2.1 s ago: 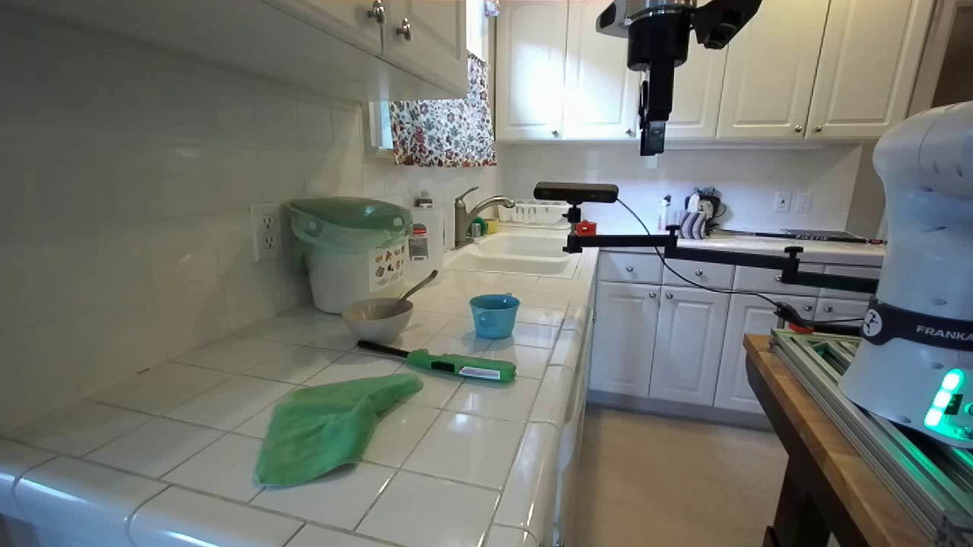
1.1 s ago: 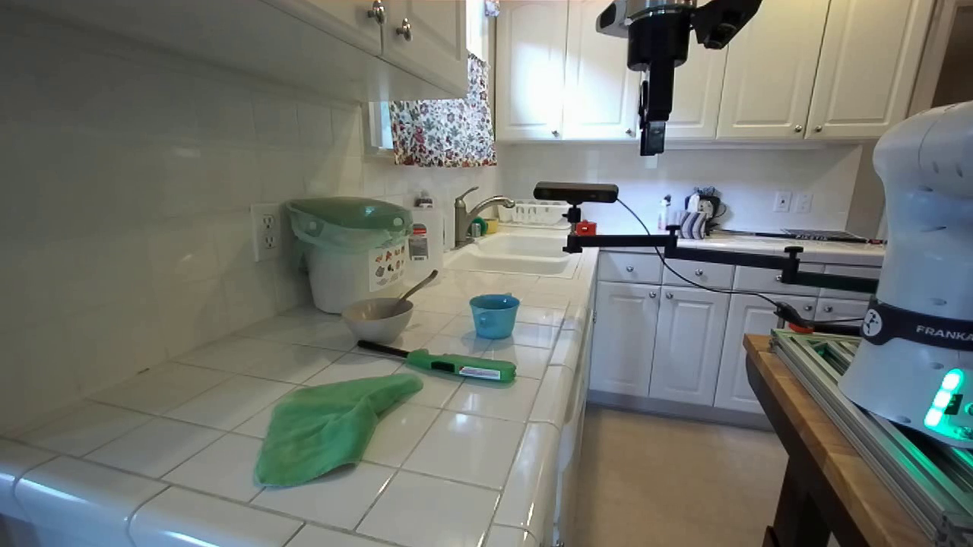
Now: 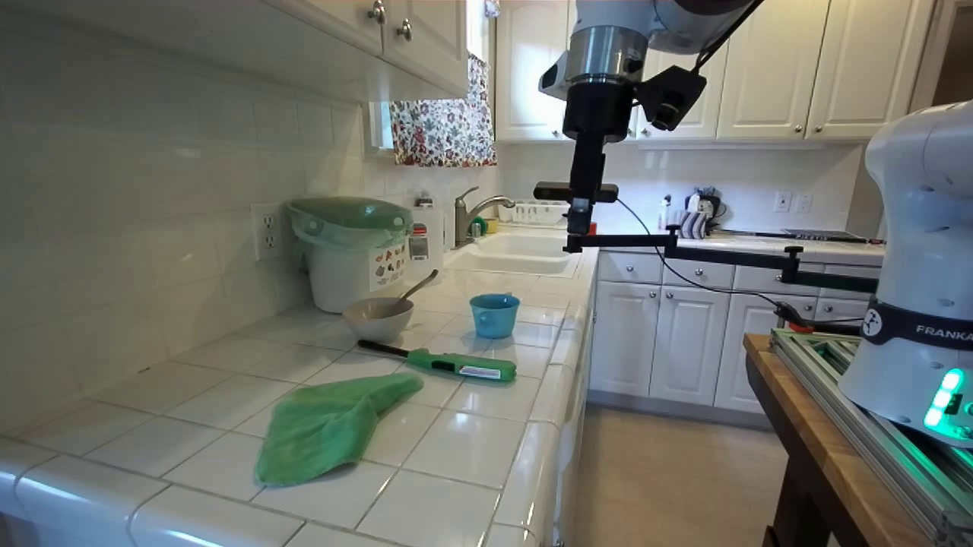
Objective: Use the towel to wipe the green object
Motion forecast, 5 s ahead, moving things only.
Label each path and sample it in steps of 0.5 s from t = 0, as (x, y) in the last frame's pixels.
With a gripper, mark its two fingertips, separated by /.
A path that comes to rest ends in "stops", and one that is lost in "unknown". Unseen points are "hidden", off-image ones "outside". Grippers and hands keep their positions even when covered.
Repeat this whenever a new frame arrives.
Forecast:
green towel: (327, 427) (327, 427) (327, 427) (327, 427) (327, 427) (327, 427) (327, 427) (327, 427) (327, 426) (334, 420) (372, 407)
gripper: (579, 232)/(575, 233) (576, 235)/(573, 237) (525, 261)/(531, 264) (508, 270)/(515, 270) (479, 304)/(485, 313) (416, 326)/(429, 345) (372, 351)/(388, 372) (360, 375)/(381, 401) (354, 399)/(368, 418) (358, 412)/(359, 415) (387, 387)/(388, 389)

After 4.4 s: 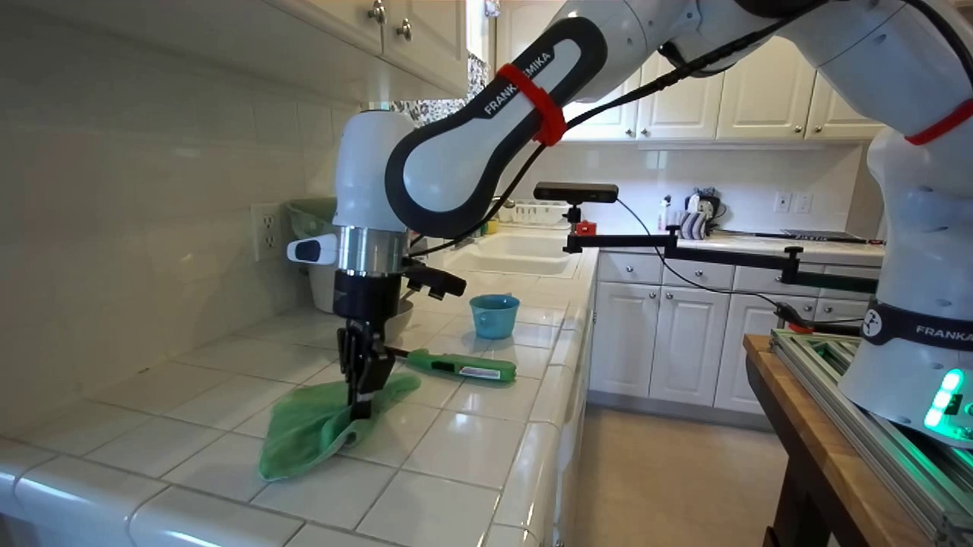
green towel: (327, 422) (364, 410) (414, 382) (425, 361) (436, 353) (454, 353) (472, 354) (482, 356) (468, 358) (446, 355) (453, 356)
green lighter with black nozzle: (448, 363) (448, 363) (448, 363) (446, 362) (445, 362) (445, 362) (444, 363) (444, 363) (436, 363) (424, 363) (423, 365)
gripper: (357, 412)/(361, 417) (376, 394)/(377, 395) (423, 359)/(424, 360) (430, 344)/(430, 345) (436, 335)/(435, 337) (443, 294)/(442, 295) (470, 315)/(469, 317) (484, 338)/(483, 340) (467, 348)/(466, 350) (431, 342)/(430, 343) (439, 345)/(438, 346)

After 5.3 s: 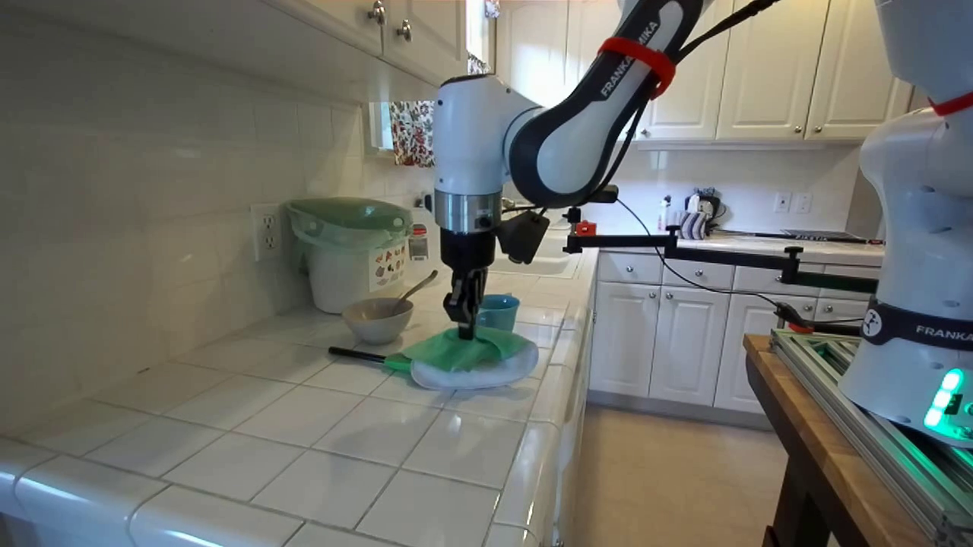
green towel: (470, 359) (498, 361) (461, 357) (429, 357) (426, 360) (454, 359) (443, 361) (420, 362) (430, 358) (447, 354) (431, 357)
green lighter with black nozzle: (426, 366) (424, 368) (423, 368) (403, 368) (398, 371) (422, 372) (409, 374) (387, 374) stops
gripper: (467, 335)/(466, 336) (495, 337)/(494, 339) (454, 335)/(453, 336) (417, 352)/(416, 354) (417, 355)/(416, 357) (458, 352)/(457, 354) (438, 355)/(437, 357) (401, 357)/(400, 358) (425, 354)/(424, 355) (446, 335)/(445, 337) (423, 344)/(422, 346)

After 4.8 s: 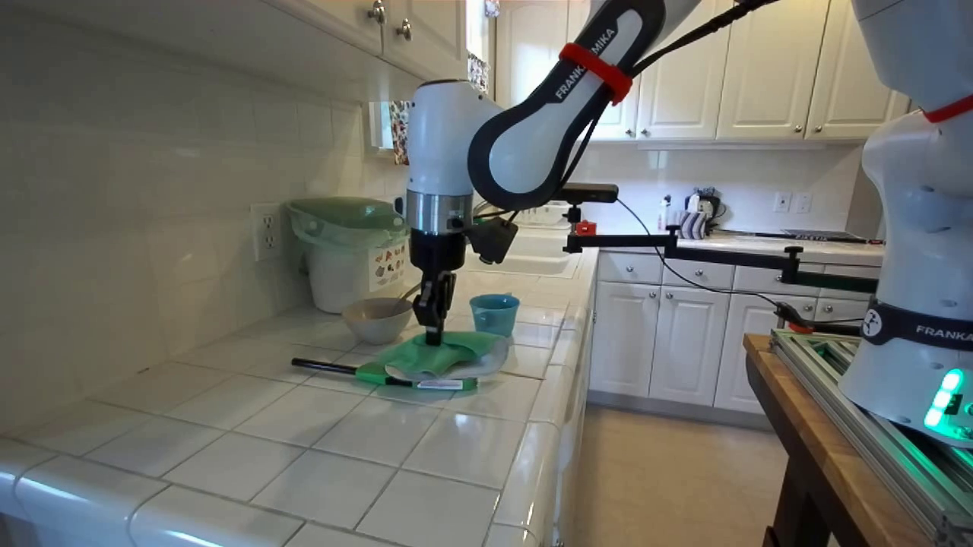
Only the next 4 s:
green towel: (442, 357) (414, 356) (407, 357) (407, 355) (389, 345) (396, 378) (389, 433) stops
gripper: (435, 341)/(434, 342) (406, 347)/(404, 349) (397, 360)/(396, 361) (411, 341)/(410, 343) (376, 305)/(375, 306) (385, 355)/(384, 357) (388, 425)/(387, 427) (384, 421)/(379, 435) (432, 313)/(429, 329)

